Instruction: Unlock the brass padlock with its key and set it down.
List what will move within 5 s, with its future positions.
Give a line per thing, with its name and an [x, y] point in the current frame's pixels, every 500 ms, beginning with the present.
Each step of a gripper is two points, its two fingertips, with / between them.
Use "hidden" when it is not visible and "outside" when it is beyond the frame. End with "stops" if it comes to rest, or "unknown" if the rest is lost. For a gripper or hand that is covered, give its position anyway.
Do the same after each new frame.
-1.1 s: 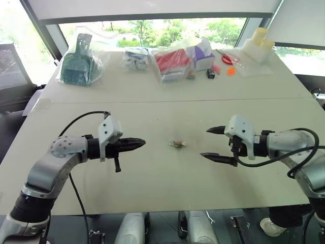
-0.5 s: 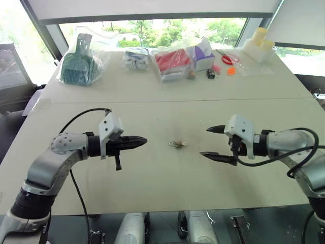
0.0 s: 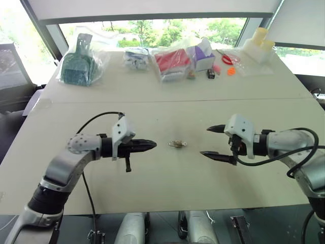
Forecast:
brass padlock: [176, 144] [176, 144] [176, 144] [176, 143] [173, 132] [173, 131] [172, 131] [173, 133] [169, 132] [168, 135] [167, 135]
small silver key: [184, 144] [184, 144] [184, 144] [184, 142] [182, 131] [181, 131] [180, 131] [180, 133] [176, 131] [177, 136] [176, 135]
left gripper: [157, 144]/[157, 145] [170, 135]/[174, 157] [178, 136]/[180, 156] [180, 139]/[181, 146] [177, 128]/[178, 135] [176, 127]/[178, 135] [175, 127]/[177, 135] [176, 128]/[176, 137] [172, 128]/[174, 136] [171, 131]/[173, 140] [170, 130]/[172, 139]
right gripper: [206, 130]/[200, 152] [207, 131]/[200, 154] [209, 133]/[200, 156] [208, 132]/[199, 155] [191, 114]/[183, 138] [182, 119]/[179, 135] [178, 128]/[179, 131] [178, 131]/[178, 134] [173, 127]/[175, 131] [172, 115]/[174, 136] [170, 122]/[172, 138]

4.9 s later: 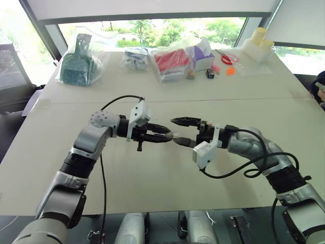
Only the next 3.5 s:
left gripper: [171, 131]/[172, 139] [170, 130]/[172, 138] [166, 122]/[169, 137] [162, 128]/[163, 136] [160, 136]/[161, 138] [159, 134]/[160, 136] [154, 144]/[154, 145] [153, 144]/[153, 145]
right gripper: [170, 120]/[172, 139] [170, 130]/[172, 135] [168, 131]/[170, 136] [168, 131]/[170, 136] [169, 131]/[171, 136] [169, 131]/[172, 136] [172, 127]/[174, 136] [181, 125]/[183, 146]

